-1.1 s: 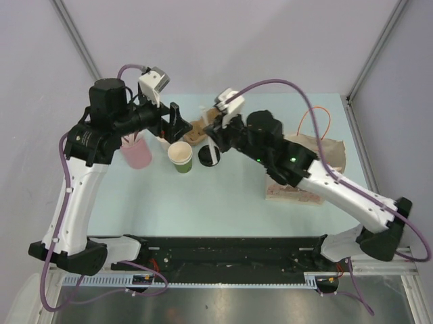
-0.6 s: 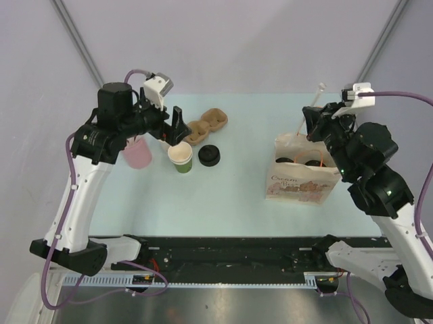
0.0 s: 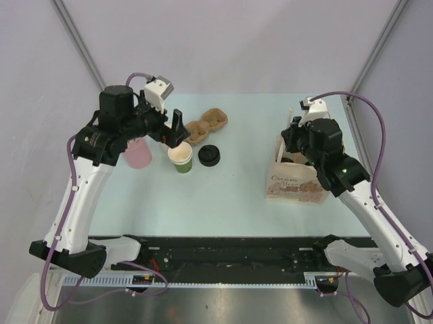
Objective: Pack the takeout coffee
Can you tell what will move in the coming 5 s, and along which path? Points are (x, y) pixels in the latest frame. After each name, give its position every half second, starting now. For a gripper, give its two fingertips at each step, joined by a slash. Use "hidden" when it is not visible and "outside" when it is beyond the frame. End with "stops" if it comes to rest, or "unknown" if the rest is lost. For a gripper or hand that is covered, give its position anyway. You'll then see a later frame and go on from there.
white wrapped straw: hidden hidden (129, 138) hidden hidden hidden (129, 138) (128, 138) (126, 132) (138, 132) (168, 146)
robot's left gripper: (169, 119)/(190, 132) (165, 117)/(187, 130) (144, 115)/(156, 119) (125, 108)/(143, 109) (124, 112)/(137, 112) (124, 114)/(133, 114) (123, 112)/(132, 112) (125, 111)/(126, 111) (121, 103)/(121, 103) (121, 96)/(121, 96) (174, 114)/(174, 114)
robot's right gripper: (284, 132)/(284, 132) (282, 131)/(300, 129) (277, 132)/(294, 128) (271, 136)/(287, 132) (272, 137)/(288, 133) (272, 139)/(288, 135) (272, 140)/(288, 135) (271, 140)/(287, 136) (271, 141)/(287, 136) (257, 145)/(272, 138) (195, 163)/(213, 144)

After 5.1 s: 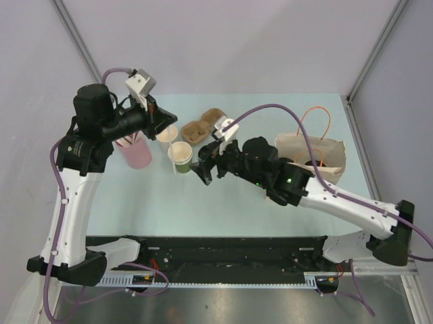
white wrapped straw: (171, 147) (182, 150) (237, 131) (281, 129) (288, 141) hidden hidden hidden hidden hidden hidden
robot's left gripper: (177, 117)/(177, 117) (192, 131)/(192, 131) (174, 114)/(193, 129) (171, 123)/(191, 136) (168, 140)/(188, 152) (159, 141)/(180, 152) (141, 160)/(164, 167) (146, 175)/(167, 182) (146, 171)/(168, 177) stops
robot's right gripper: (190, 164)/(208, 145) (177, 144)/(180, 141) (216, 126)/(216, 126) (316, 109)/(316, 109) (287, 133)/(287, 133) (290, 131)/(317, 132) (361, 162)/(388, 180) (351, 174)/(375, 191) (347, 173)/(371, 190) stops

